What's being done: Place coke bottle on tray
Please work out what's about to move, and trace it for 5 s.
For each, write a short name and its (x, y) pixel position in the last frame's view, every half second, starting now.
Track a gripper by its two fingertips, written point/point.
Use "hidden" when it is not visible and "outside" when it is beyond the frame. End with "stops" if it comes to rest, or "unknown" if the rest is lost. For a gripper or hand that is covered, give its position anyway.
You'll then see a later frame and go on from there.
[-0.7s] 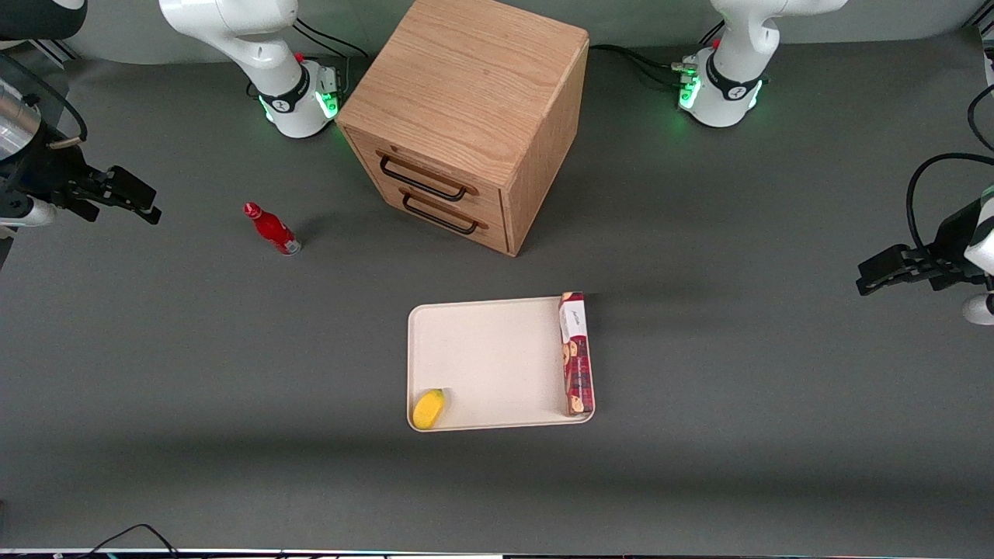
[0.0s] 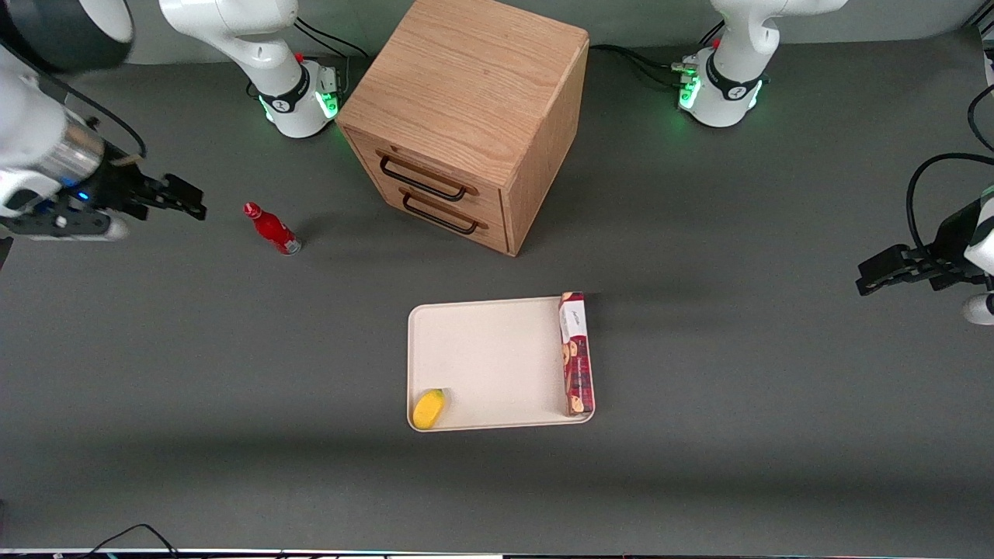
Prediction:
red coke bottle: (273, 230) (273, 230) (273, 230) (273, 230) (256, 232) (233, 229) (318, 263) (400, 315) (418, 331) stops
left gripper: (203, 216)/(200, 196) (248, 222)/(247, 207) (271, 218)/(272, 205) (265, 212)/(266, 198) (240, 211)/(241, 193) (212, 202)/(210, 176) (303, 251)/(305, 234) (399, 316)/(407, 305) (365, 301)/(373, 287) (283, 253)/(289, 233) (213, 211)/(216, 186)

